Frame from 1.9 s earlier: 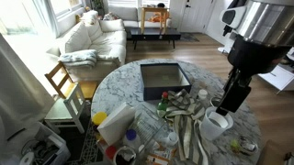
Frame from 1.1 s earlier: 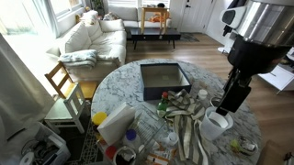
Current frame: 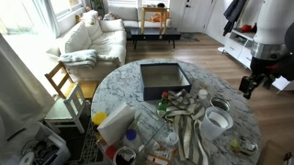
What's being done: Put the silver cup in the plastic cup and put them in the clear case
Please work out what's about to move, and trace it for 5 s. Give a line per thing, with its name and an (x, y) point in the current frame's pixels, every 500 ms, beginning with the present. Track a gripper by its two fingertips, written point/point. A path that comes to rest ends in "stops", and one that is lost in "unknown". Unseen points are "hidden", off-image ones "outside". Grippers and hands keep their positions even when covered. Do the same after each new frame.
silver cup: (218, 110) (218, 110) (218, 110) (218, 110) (218, 110) (218, 110) (217, 108) (214, 104) (214, 99) (218, 91) (223, 91)
gripper: (265, 88)/(247, 97) (265, 89)/(247, 98) (249, 97)/(231, 100) (243, 103)/(226, 102) (243, 102)/(225, 102) (236, 103)/(219, 101) (230, 104)/(219, 102) (224, 101)/(223, 101) (223, 96)/(222, 96) (226, 84)/(226, 83) (231, 78)/(231, 78)

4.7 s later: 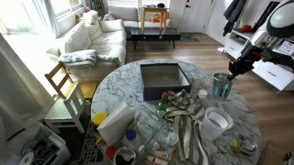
silver cup: (222, 87) (223, 95) (225, 103) (224, 110) (221, 116) (217, 122) (215, 124) (216, 124) (217, 124) (217, 121) (214, 112)
translucent plastic cup: (216, 124) (216, 124) (216, 124) (216, 124) (216, 124) (216, 124) (216, 124) (216, 123) (217, 123) (217, 121) (214, 112)
gripper: (230, 79)/(229, 79) (233, 82)/(232, 82) (234, 97)/(234, 97) (229, 100)/(229, 101) (231, 101)/(226, 102) (234, 100)/(226, 102) (233, 107)/(225, 110) (230, 114)/(224, 116) (226, 118)/(223, 119) (224, 118)/(223, 118) (225, 105)/(224, 105)

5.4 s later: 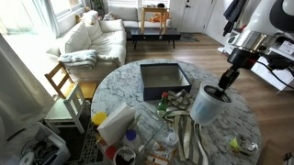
silver cup: (210, 104) (193, 107) (188, 107) (170, 108) (158, 107) (153, 111) (152, 118) (152, 121) (148, 126) (144, 127) (144, 127)
translucent plastic cup: (209, 104) (192, 108) (187, 108) (169, 109) (158, 108) (153, 113) (151, 119) (151, 123) (148, 126) (144, 127) (145, 127)
gripper: (218, 96)/(218, 96) (199, 99)/(199, 100) (197, 99)/(197, 100) (176, 101)/(176, 101) (167, 99)/(166, 99) (160, 104)/(160, 104) (158, 109)/(157, 110) (158, 111)/(157, 112) (158, 113)/(156, 116) (159, 106)/(153, 115) (165, 86)/(156, 95)

